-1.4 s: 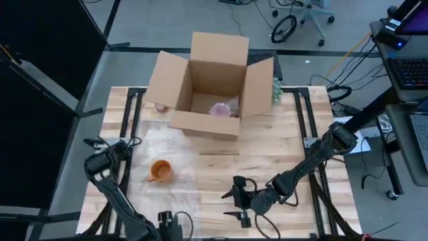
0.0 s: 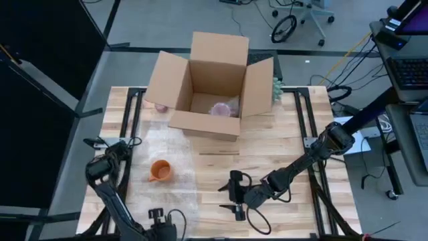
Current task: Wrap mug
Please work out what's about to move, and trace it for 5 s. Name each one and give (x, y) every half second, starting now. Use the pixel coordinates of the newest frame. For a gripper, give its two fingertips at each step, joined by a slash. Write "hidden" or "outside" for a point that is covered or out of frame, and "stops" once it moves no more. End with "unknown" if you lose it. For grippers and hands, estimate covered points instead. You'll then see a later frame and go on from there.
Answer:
orange mug: (160, 171) hidden hidden hidden hidden hidden hidden (160, 171) (164, 169) (168, 167) (173, 164)
bubble wrap sheet: (164, 179) (163, 172) (161, 165) (160, 158) (161, 157) (162, 157) (163, 157) stops
left gripper: (157, 234)/(160, 234) (156, 205)/(159, 205) (155, 176)/(157, 177) (155, 153)/(157, 154) (158, 150)/(161, 152) (153, 153)/(161, 158) (148, 159)/(159, 170) (148, 159)/(157, 172) stops
right gripper: (218, 190)/(219, 206) (217, 182)/(218, 197) (216, 173)/(216, 188) (215, 165)/(214, 179) (214, 161)/(213, 175) (211, 161)/(210, 175) (196, 165)/(197, 179) (171, 170)/(175, 183) (167, 170)/(171, 180) (169, 169)/(172, 175) (170, 167)/(173, 170)

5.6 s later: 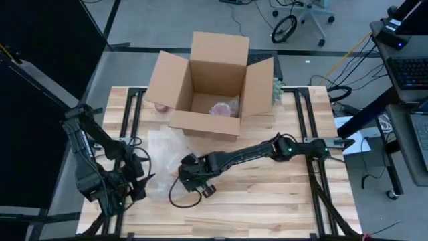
bubble wrap sheet: (170, 165) (181, 185) (182, 190) (183, 196) (184, 199) (186, 198) (187, 197) (189, 197) (189, 196) stops
right gripper: (184, 174)/(187, 177) (193, 193)/(195, 195) (191, 192)/(196, 197) (189, 190)/(196, 199) (188, 189)/(195, 199) (189, 189)/(194, 195) stops

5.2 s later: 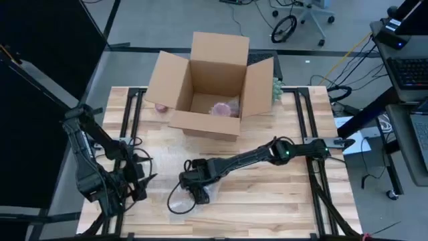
left gripper: (152, 159)/(158, 173) (152, 159)/(158, 173) (152, 159)/(158, 174) (166, 173)/(170, 188) (182, 179)/(186, 192) (188, 184)/(192, 193) (191, 190)/(195, 194) (191, 190)/(194, 194) (188, 188)/(190, 197) (184, 186)/(187, 199) (181, 183)/(184, 199)
right gripper: (189, 192)/(191, 194) (189, 193)/(191, 195) (189, 192)/(191, 194) (189, 191)/(191, 193) (190, 191)/(192, 193) (190, 191)/(192, 193) (192, 183)/(195, 189) (193, 191)/(195, 194) stops

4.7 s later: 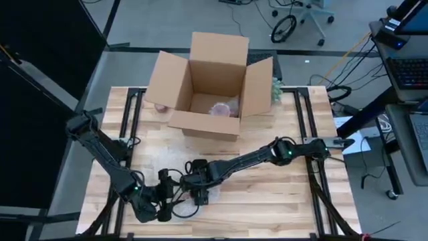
left gripper: (183, 185)/(185, 200) (180, 181)/(183, 197) (182, 185)/(186, 200) (182, 187)/(185, 203) (182, 195)/(181, 209) (186, 197)/(184, 204) (188, 196)/(188, 198) (187, 196)/(187, 198) (186, 194)/(186, 196) (185, 190)/(185, 192) (184, 186)/(184, 188)

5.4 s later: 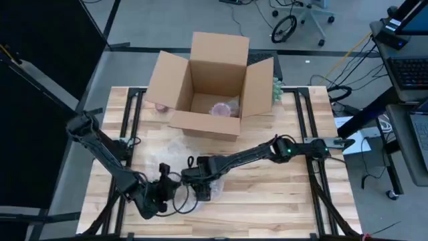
left gripper: (181, 183)/(181, 185) (190, 197)/(190, 199) (189, 191)/(189, 193) stops
right gripper: (192, 189)/(193, 191) (192, 189)/(193, 191) (193, 189)/(194, 191) (194, 189)/(195, 191) (195, 184)/(197, 191) (197, 182)/(200, 194) (198, 186)/(201, 200) (196, 188)/(198, 202) (195, 190)/(196, 199) (195, 190)/(196, 193) (196, 185)/(196, 189)

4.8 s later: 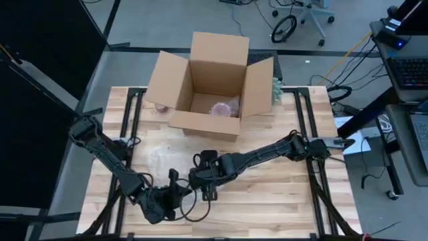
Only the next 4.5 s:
orange mug: (191, 195) (191, 195) (191, 195) (192, 193) (194, 191) (194, 191) (195, 190) (196, 190) (199, 187) (204, 186)
bubble wrap sheet: (195, 189) (195, 189) (195, 189) (196, 189) (198, 189) (198, 189) (199, 189) (201, 188) (203, 186) (205, 186)
left gripper: (191, 190)/(191, 192) (191, 190)/(191, 192) (192, 191)/(192, 193) (181, 189)/(181, 191) (176, 174)/(176, 176) stops

